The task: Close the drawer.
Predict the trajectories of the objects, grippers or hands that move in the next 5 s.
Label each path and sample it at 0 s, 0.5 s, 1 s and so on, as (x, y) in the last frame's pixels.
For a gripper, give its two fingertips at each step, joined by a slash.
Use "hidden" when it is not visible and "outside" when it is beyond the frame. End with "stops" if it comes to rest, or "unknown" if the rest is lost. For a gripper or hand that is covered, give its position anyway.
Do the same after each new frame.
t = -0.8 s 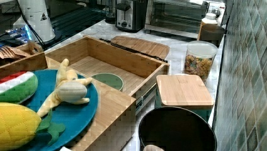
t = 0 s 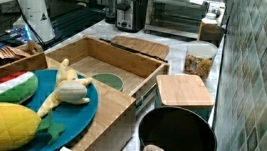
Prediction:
wooden drawer with black handle: (110, 73) (110, 73) (110, 73) (110, 73) (110, 73) (110, 73) (107, 75) (104, 77) (101, 80) (90, 87) (76, 99)
black robot gripper: outside outside (149, 16)/(152, 17) (151, 22)/(154, 23) (149, 33)/(151, 33) (141, 48)/(143, 49) (136, 53)/(139, 54) (132, 55)/(135, 56) (128, 56)/(131, 58) (119, 63)/(122, 64) (106, 73)/(110, 75)

